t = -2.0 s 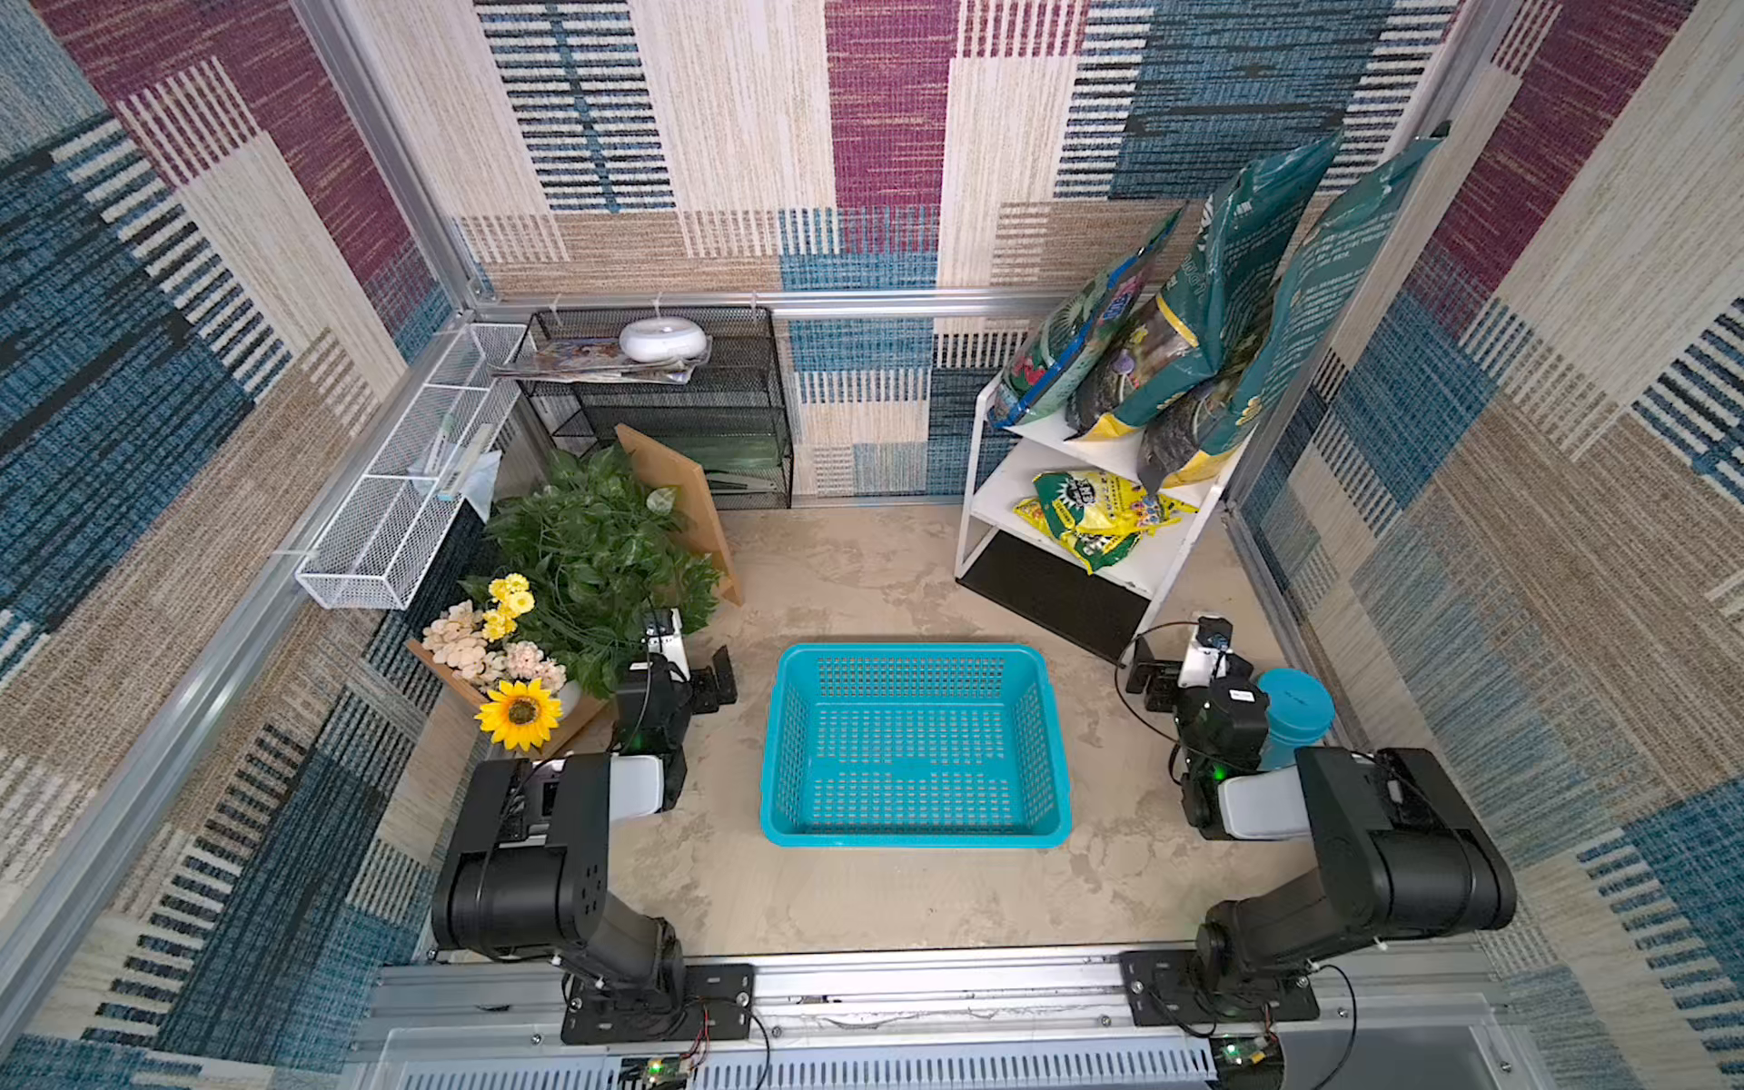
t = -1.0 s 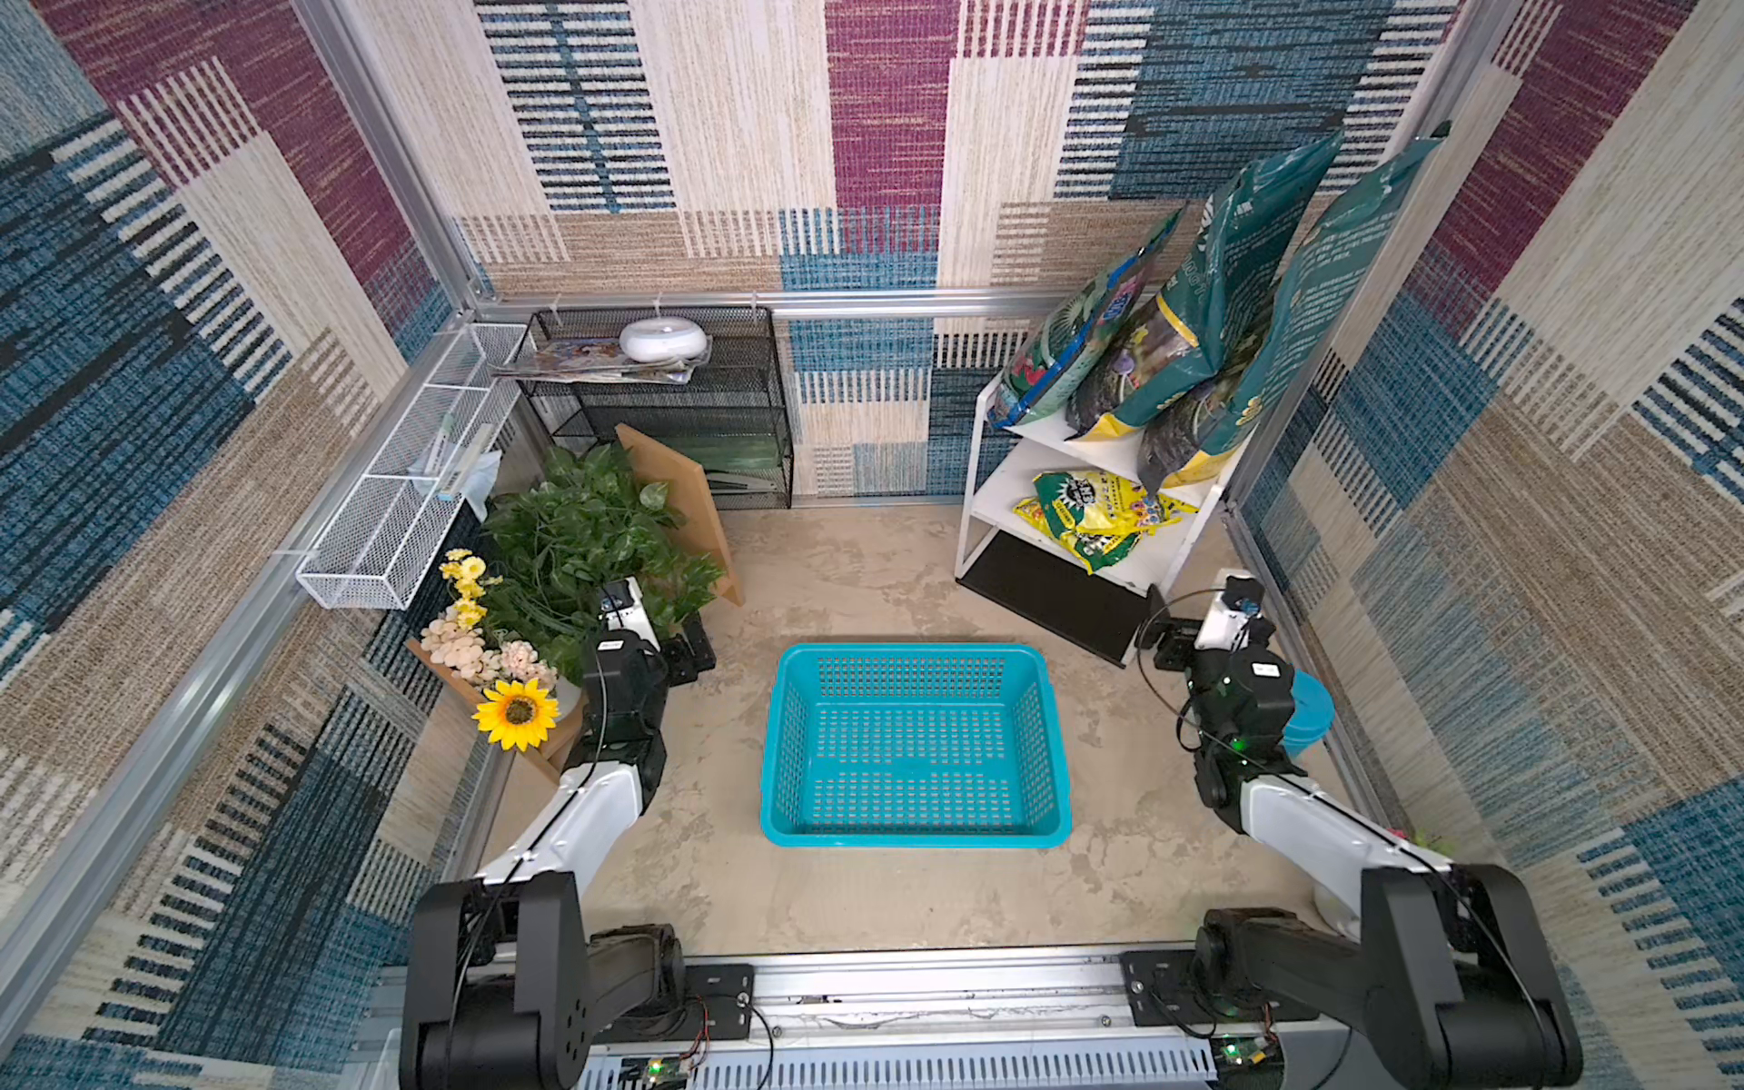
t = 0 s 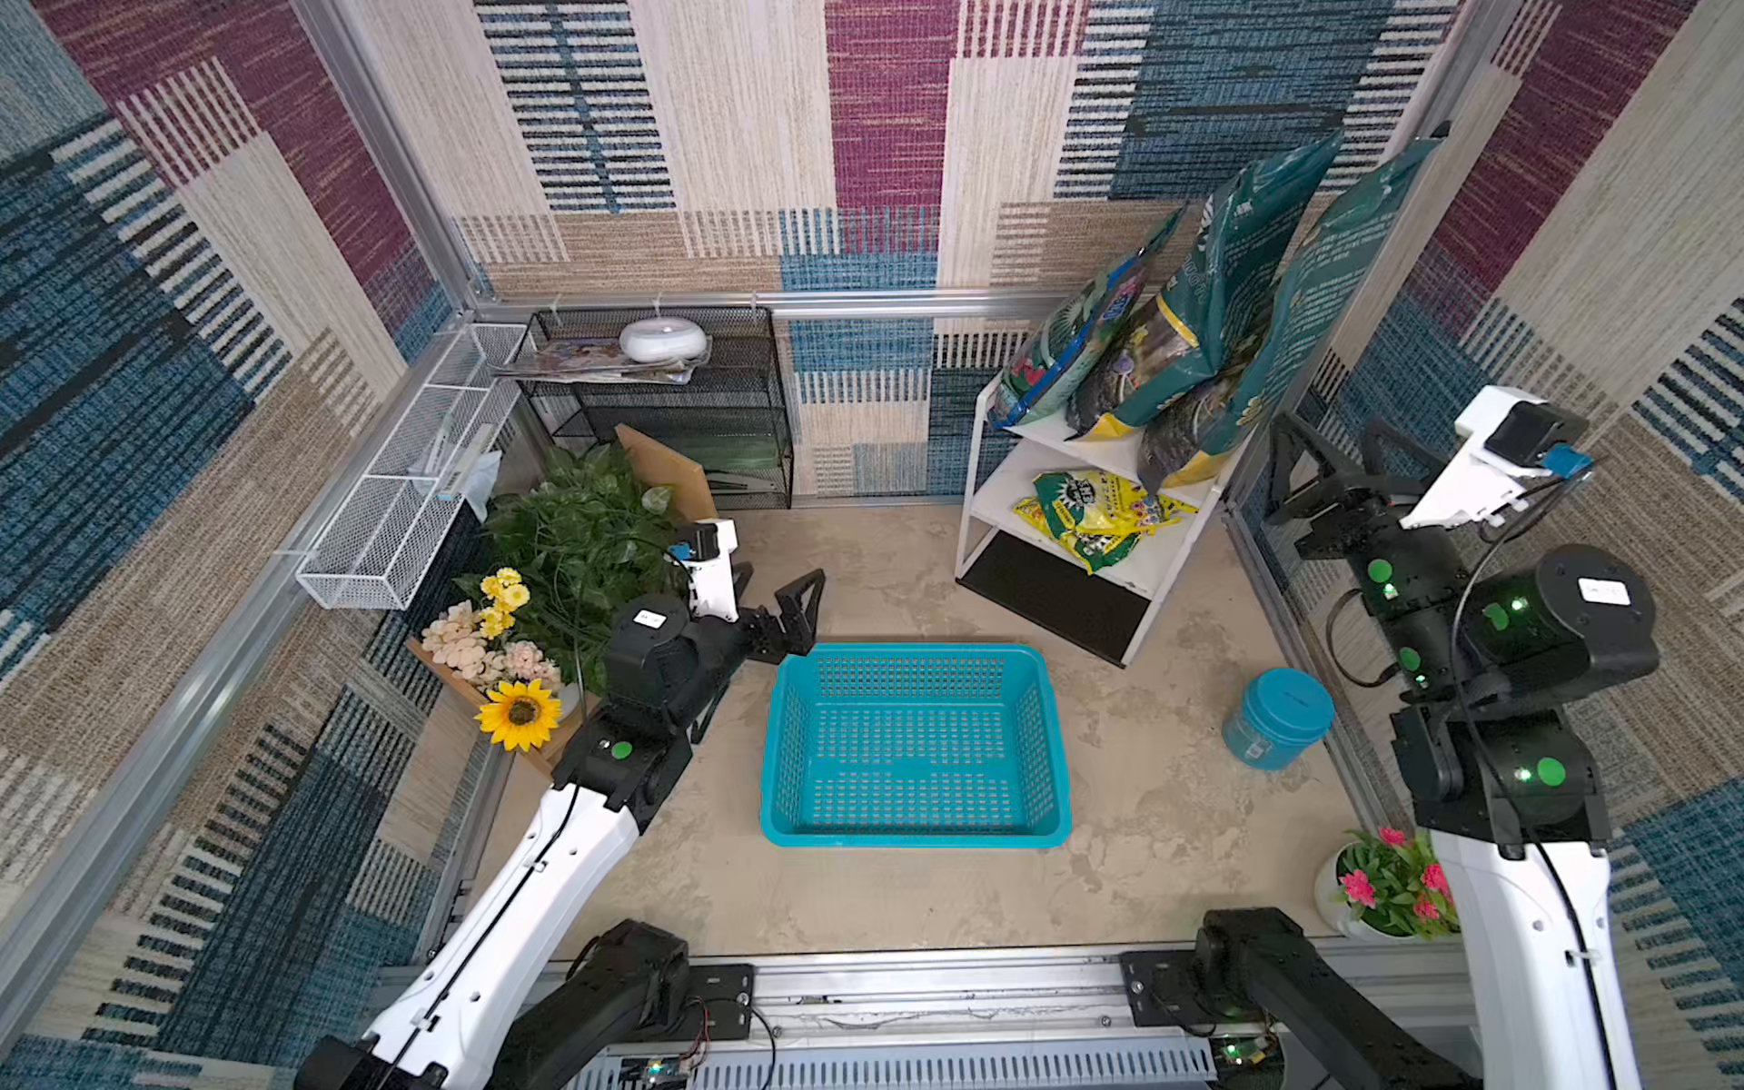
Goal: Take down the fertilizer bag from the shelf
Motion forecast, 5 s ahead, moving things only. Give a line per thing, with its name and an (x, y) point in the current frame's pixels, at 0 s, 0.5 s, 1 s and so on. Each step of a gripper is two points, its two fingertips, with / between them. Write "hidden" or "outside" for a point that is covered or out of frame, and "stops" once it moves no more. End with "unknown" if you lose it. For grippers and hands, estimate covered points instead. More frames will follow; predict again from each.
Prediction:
small green bag with pink flower print: (1079, 332) (1079, 332) (1079, 332) (1079, 332) (1079, 332) (1079, 332) (1038, 351) (991, 389) (1004, 546) (1007, 665) (1022, 699)
robot's left gripper: (753, 567)/(823, 577) (777, 603)/(841, 591) (765, 645)/(837, 636) (762, 643)/(835, 635) (761, 643)/(836, 635) (762, 642)/(837, 635) (757, 642)/(832, 634) (737, 639)/(814, 628) stops
robot's right gripper: (1271, 416)/(1353, 421) (966, 382)/(1044, 365) (976, 283)/(1075, 289) (1047, 285)/(1141, 300) (1048, 321)/(1142, 341) (1054, 285)/(1112, 297) (1047, 289)/(1050, 289) (997, 299)/(1000, 298) (1020, 522)/(1022, 522) (1009, 623)/(1012, 622) (1031, 670)/(1033, 670)

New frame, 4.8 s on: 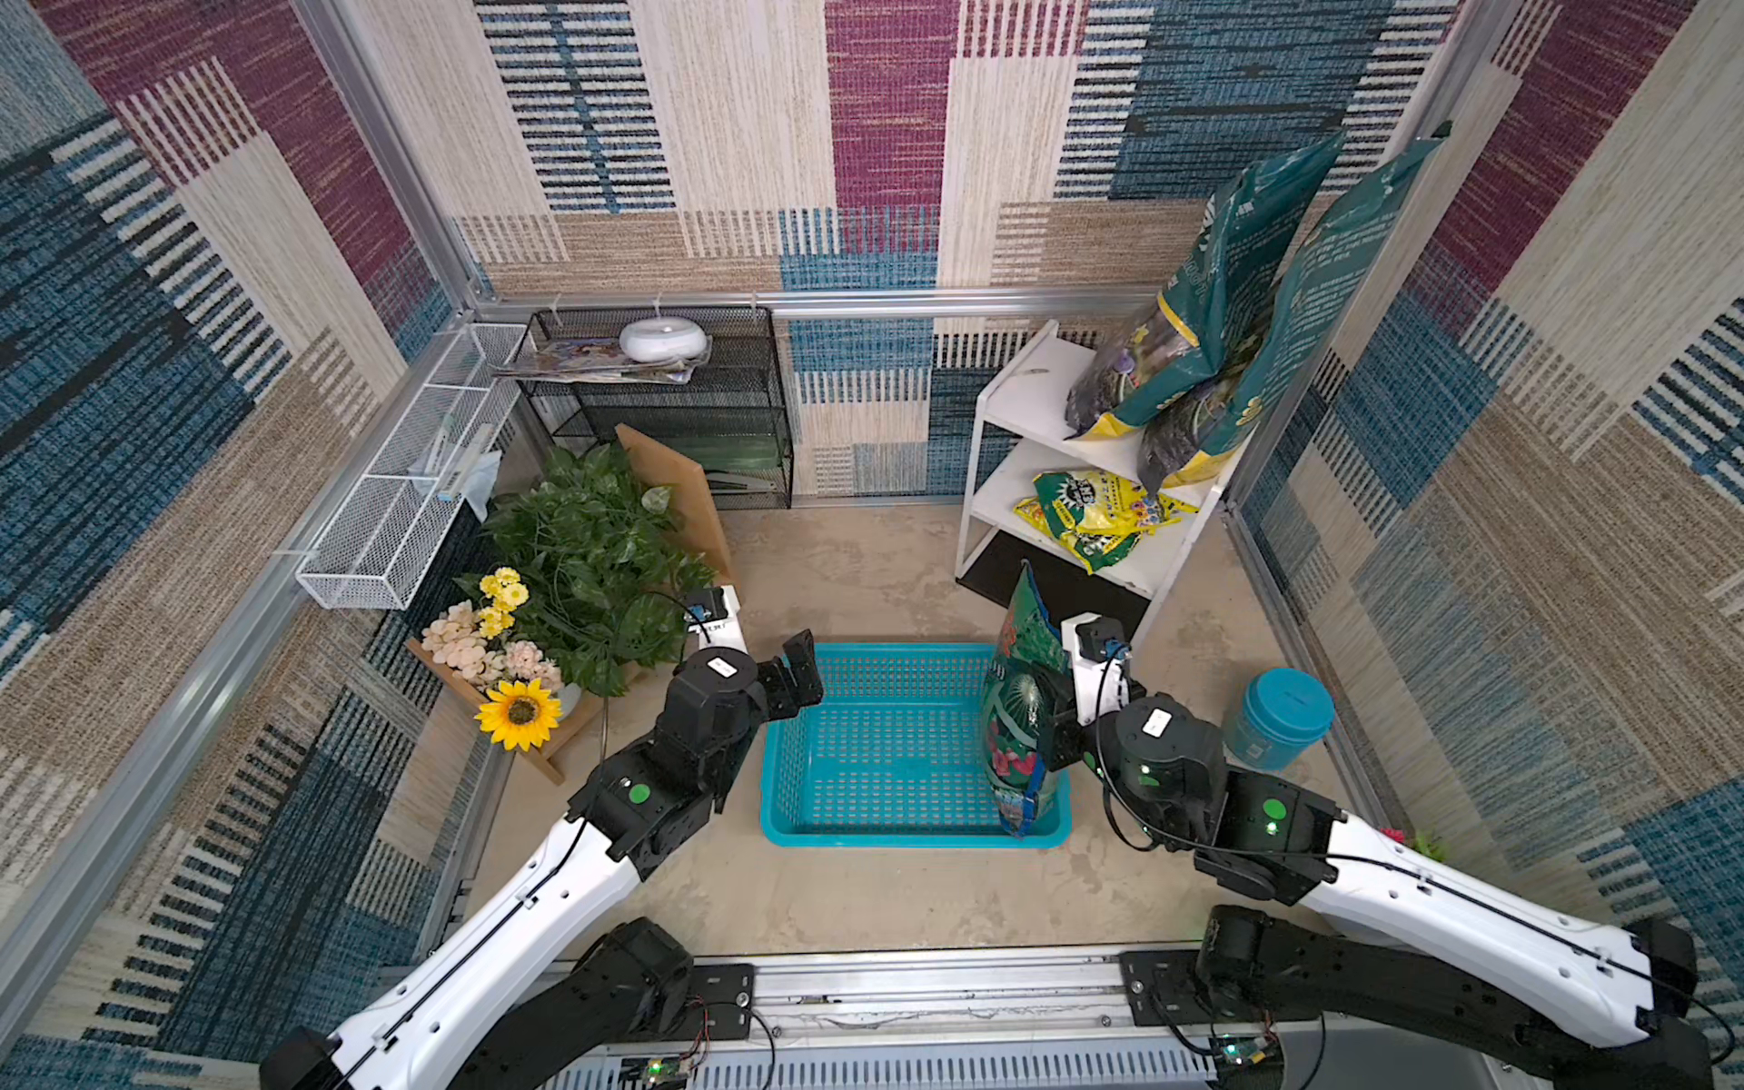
small green bag with pink flower print: (1025, 706) (1018, 688) (1018, 717) (1024, 741) stops
robot's left gripper: (733, 649)/(809, 635) (740, 649)/(817, 637) (744, 649)/(820, 637) (745, 649)/(820, 637) (827, 585)/(894, 591) (1091, 384)/(1172, 425) (1115, 350)/(1189, 393) (974, 430)/(1054, 478) (801, 558)/(872, 546) (749, 670)/(817, 643) (757, 671)/(825, 645)
robot's right gripper: (1034, 665)/(1035, 664) (1030, 652)/(1032, 651) (1017, 710)/(1019, 709) (1038, 727)/(1067, 720) (1116, 684)/(1170, 677) (1116, 709)/(1167, 701) (1061, 738)/(1108, 714) (1015, 641)/(1081, 620) (988, 354)/(1095, 352) (1128, 220)/(1236, 235) (1154, 234)/(1250, 247)

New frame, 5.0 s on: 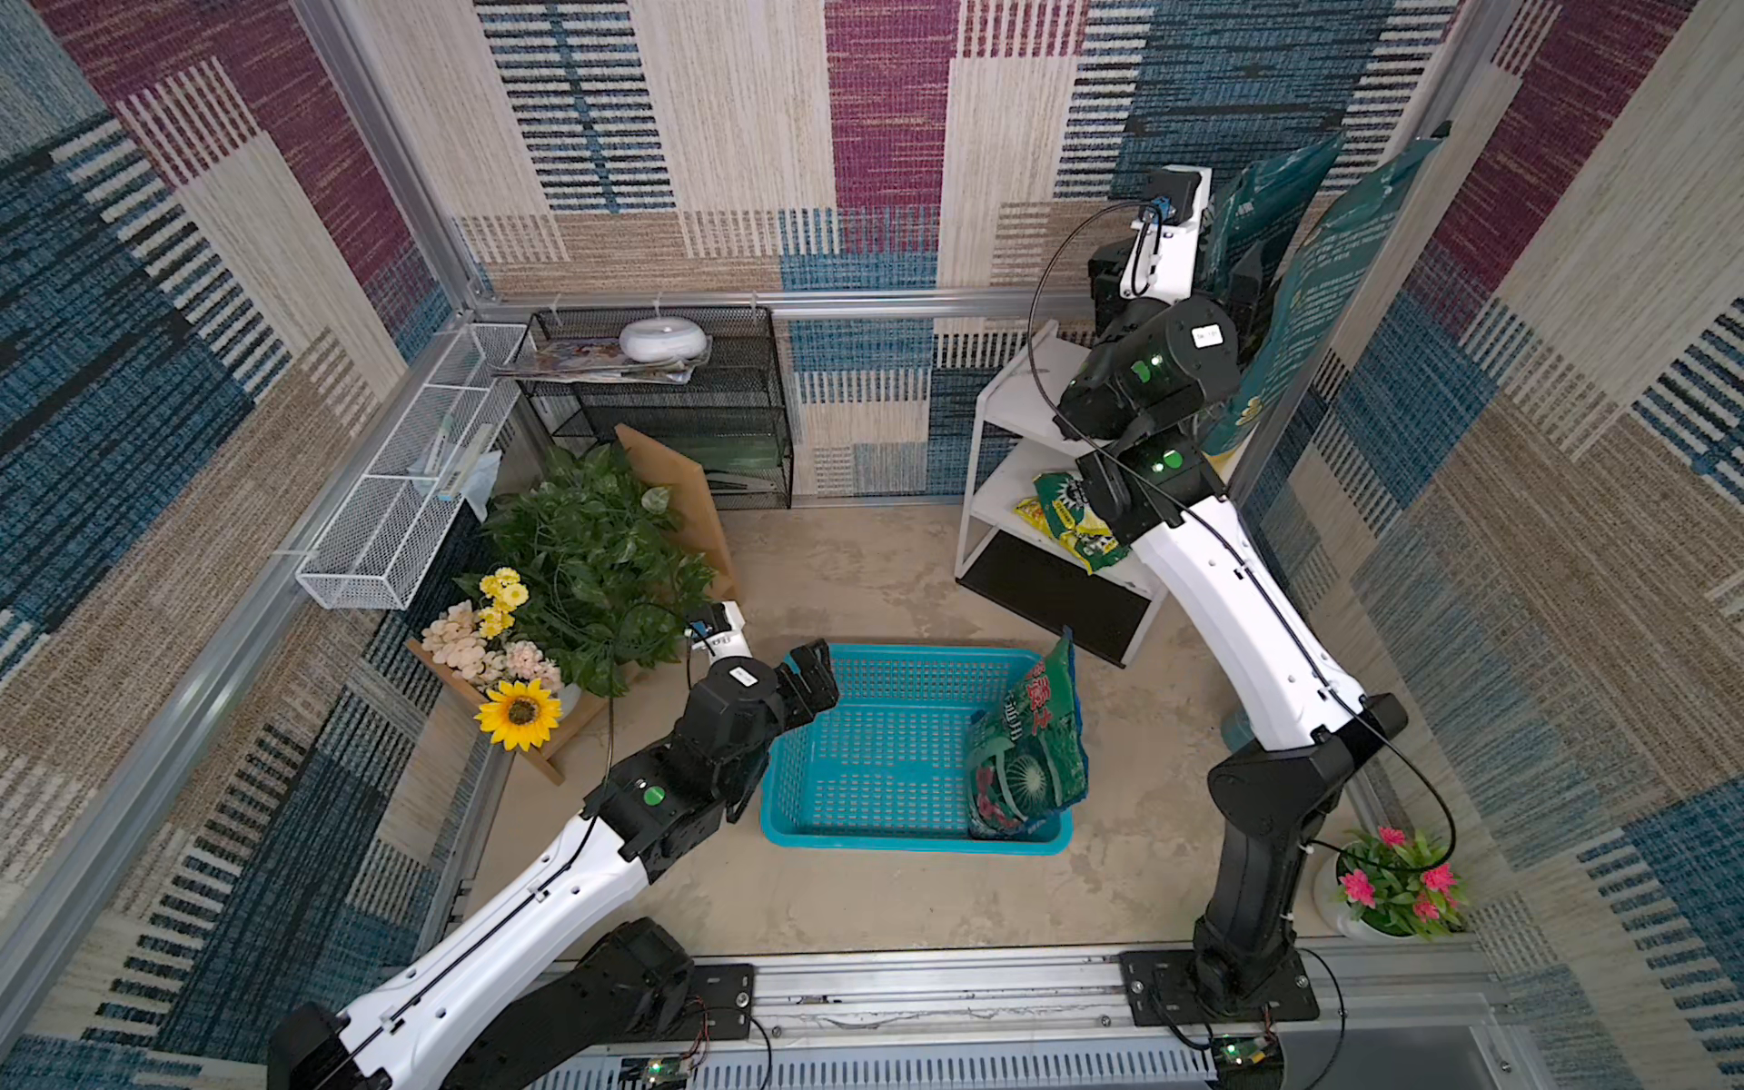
large teal fertilizer bag: (1199, 302) (1199, 302) (1075, 365) (976, 464) (975, 600) (965, 691) (956, 718) (958, 724) (967, 734) stops
robot's left gripper: (757, 671)/(825, 645) (730, 684)/(796, 663) (728, 687)/(796, 668) (707, 692)/(774, 671) stops
robot's right gripper: (1154, 234)/(1250, 247) (1178, 257)/(1183, 257) (1072, 269)/(1075, 268) (985, 370)/(988, 369) (982, 569)/(985, 568) (966, 628)/(968, 627) (968, 675)/(970, 674) (969, 698)/(971, 697) (974, 683)/(1013, 664) (1088, 399)/(1173, 406) (1220, 223)/(1320, 244)

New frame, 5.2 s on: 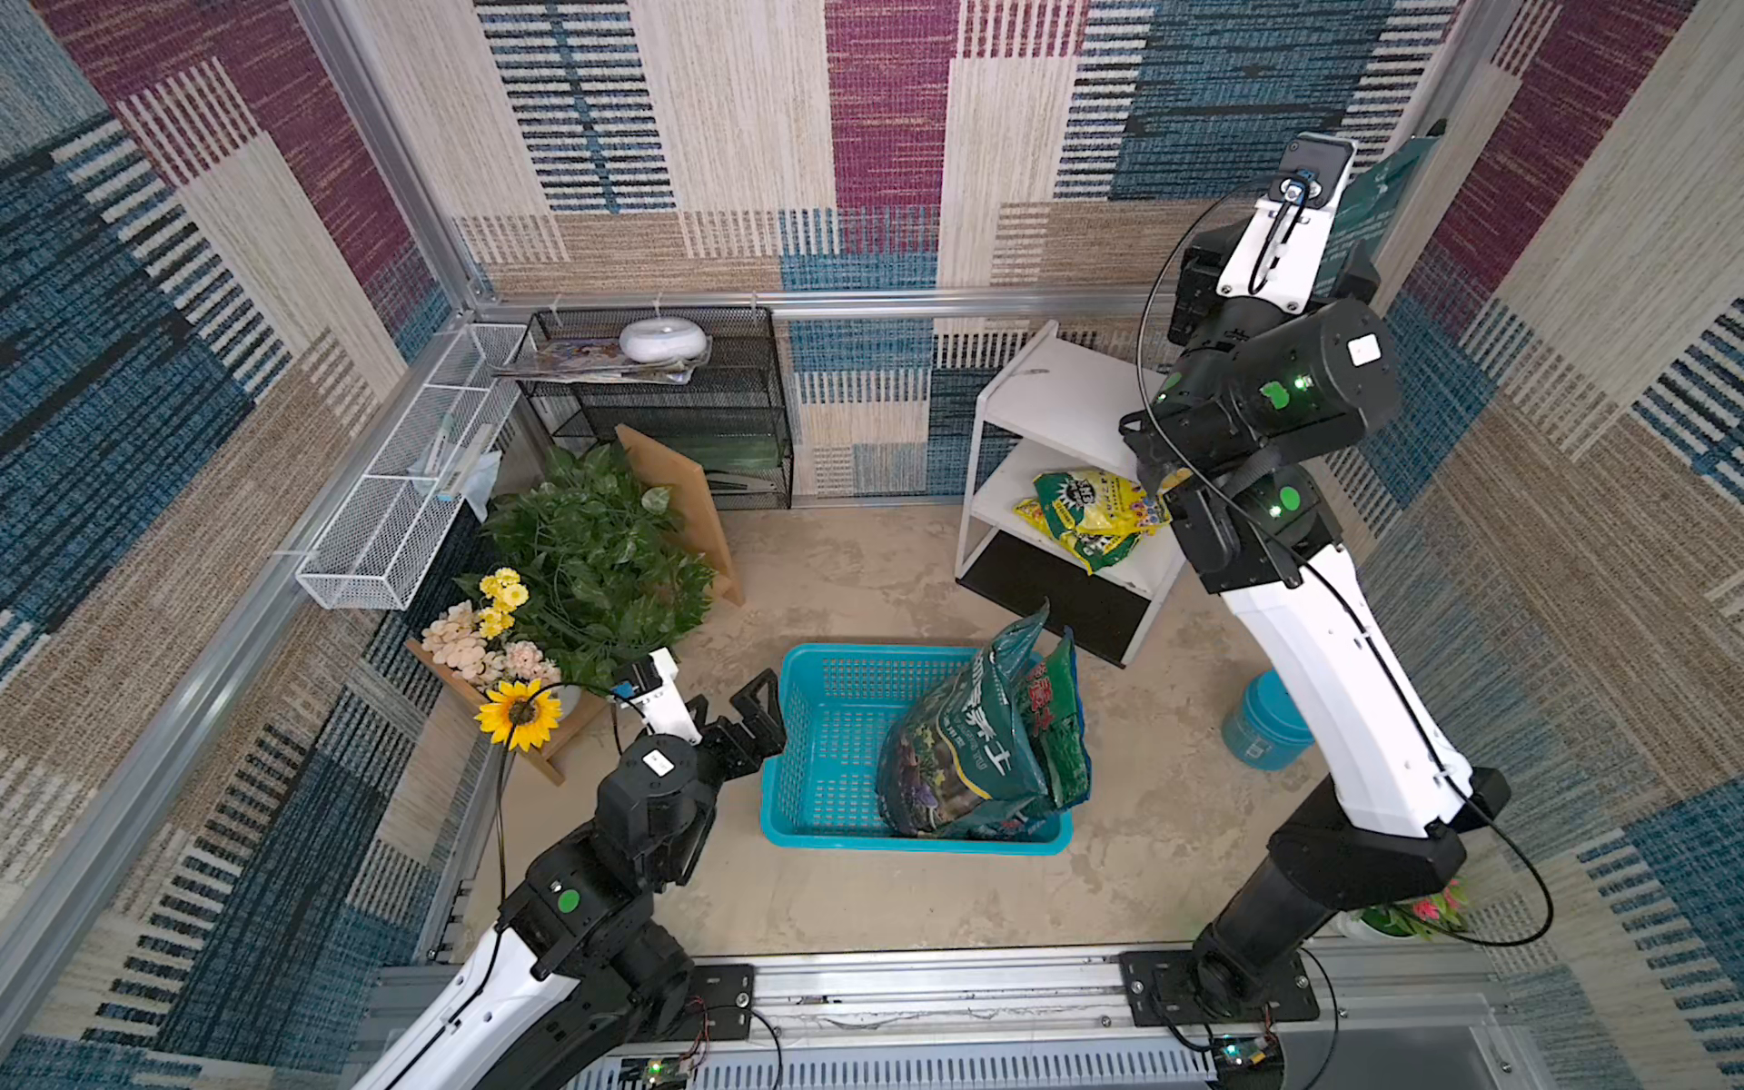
large teal fertilizer bag: (1278, 330) (1278, 330) (1262, 325) (1051, 395) (832, 542) (885, 600) (855, 674) (888, 648) (879, 682) (867, 692) (865, 698)
robot's left gripper: (706, 698)/(773, 674) (707, 696)/(774, 672) (710, 695)/(776, 672) (710, 695)/(777, 672) (685, 706)/(749, 675) (662, 715)/(727, 676) stops
robot's right gripper: (1249, 224)/(1346, 244) (1251, 243)/(1329, 254) (1279, 256)/(1282, 256) (1030, 346)/(1033, 345) (852, 447)/(855, 445) (881, 559)/(884, 558) (880, 618)/(882, 617) (898, 582)/(901, 582) (906, 638)/(909, 637) (885, 681)/(887, 681) (848, 701)/(920, 712)

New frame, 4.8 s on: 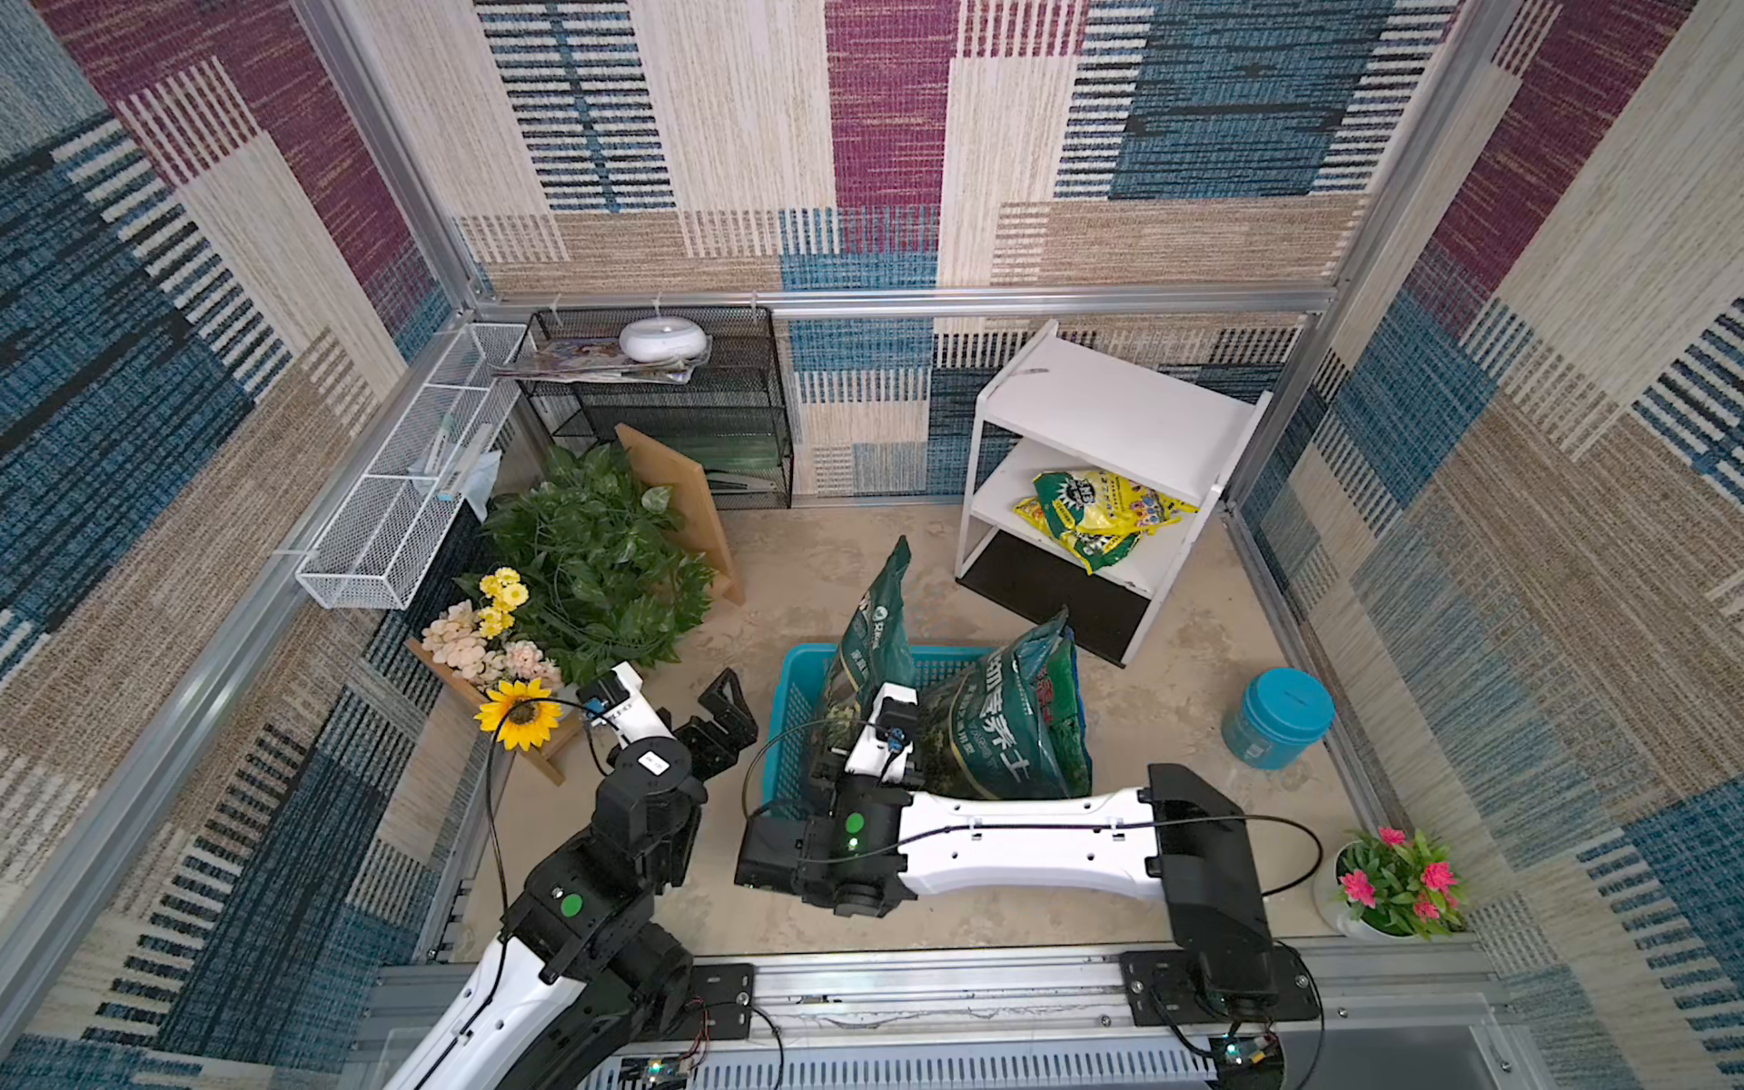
robot's left gripper: (667, 710)/(732, 673) (669, 710)/(734, 674) (669, 709)/(734, 673) (710, 692)/(773, 665) stops
robot's right gripper: (876, 695)/(878, 695) (847, 653)/(941, 670) (857, 498)/(955, 491) (1080, 471)/(1172, 493) (1079, 505)/(1130, 523) (1064, 493)/(1101, 511) (1066, 503)/(1097, 521) (1057, 500)/(1086, 518) (1048, 543)/(1086, 562) (1046, 522)/(1084, 536) (1044, 518)/(1074, 529)

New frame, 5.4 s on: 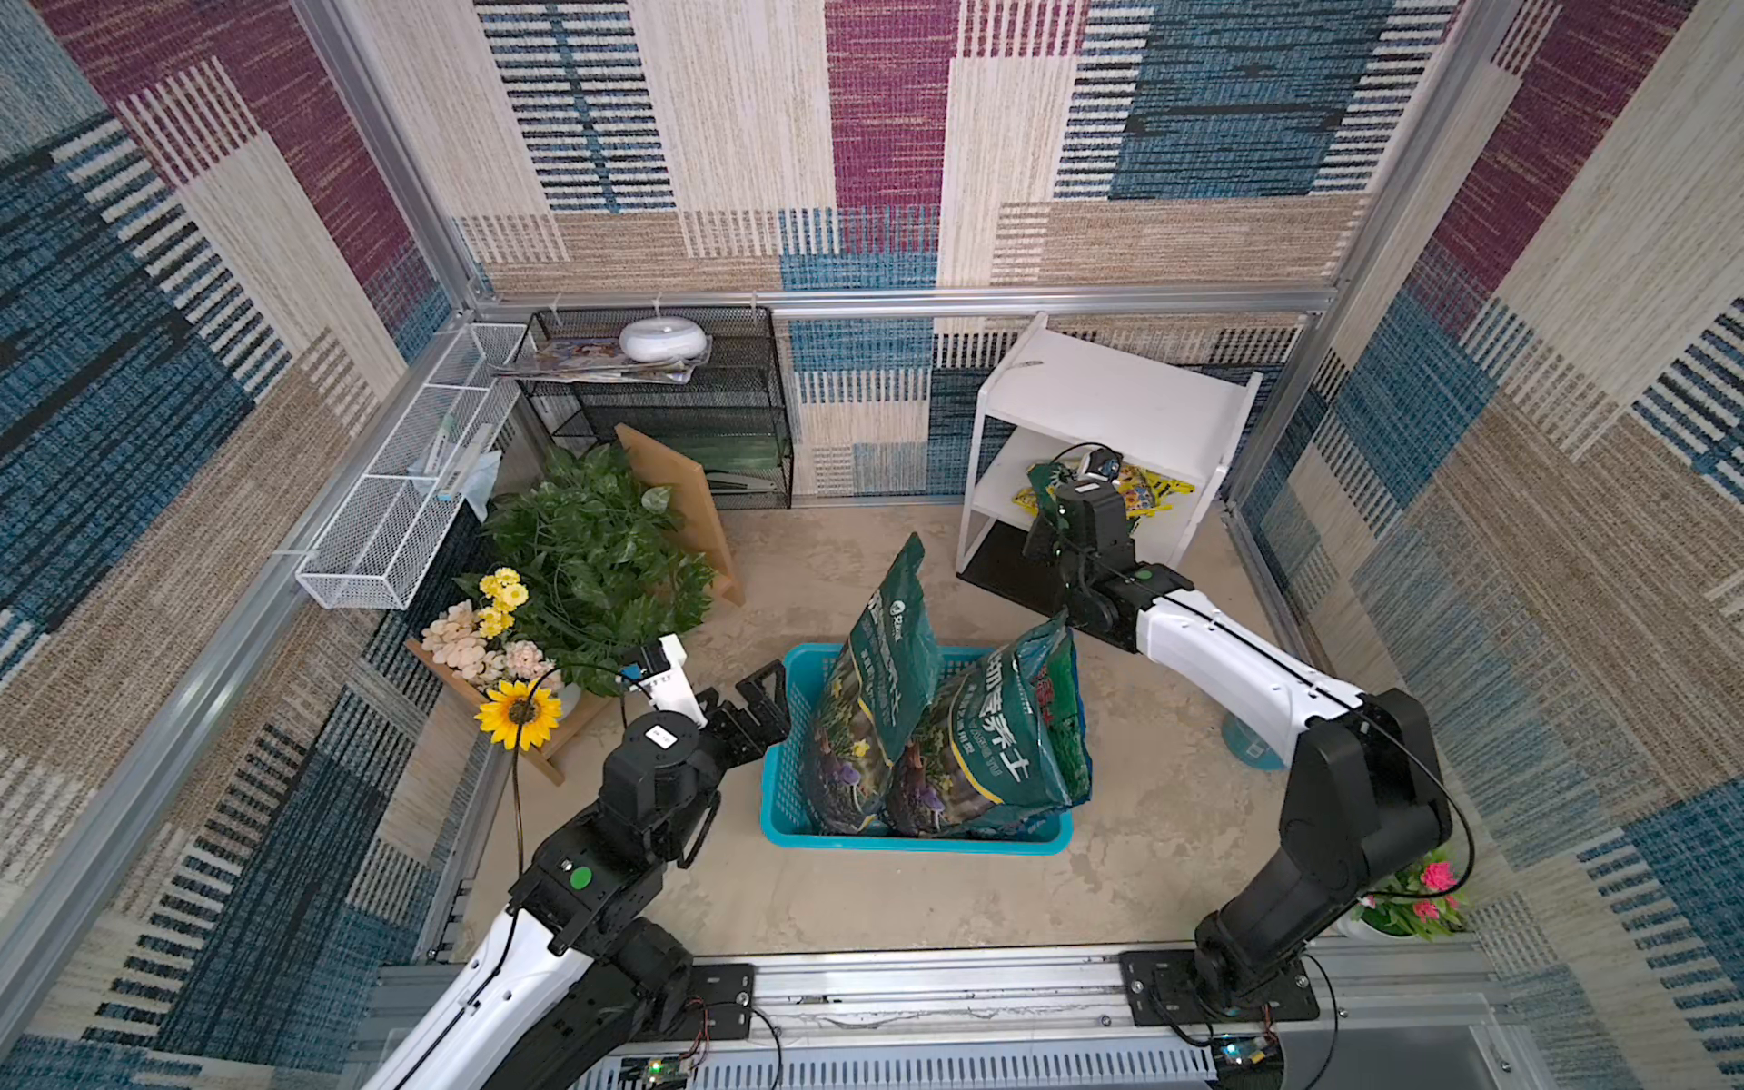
yellow and green fertilizer packet: (1090, 490) (1066, 505) (1030, 502) (946, 549) (840, 543) (812, 629) (816, 656) (804, 681) stops
robot's left gripper: (716, 691)/(780, 666) (716, 691)/(780, 666) (712, 690)/(776, 665) (707, 691)/(771, 665) (689, 700)/(751, 668) (633, 722)/(690, 680) (642, 720)/(701, 679) stops
robot's right gripper: (1055, 515)/(1057, 515) (1058, 495)/(1060, 495) (1028, 455)/(1030, 455) (954, 481)/(957, 481) (827, 489)/(830, 488) (800, 590)/(803, 590) (824, 628)/(826, 627) (801, 656)/(804, 656) (813, 649)/(815, 649) (793, 647)/(818, 643) (796, 577)/(876, 564)

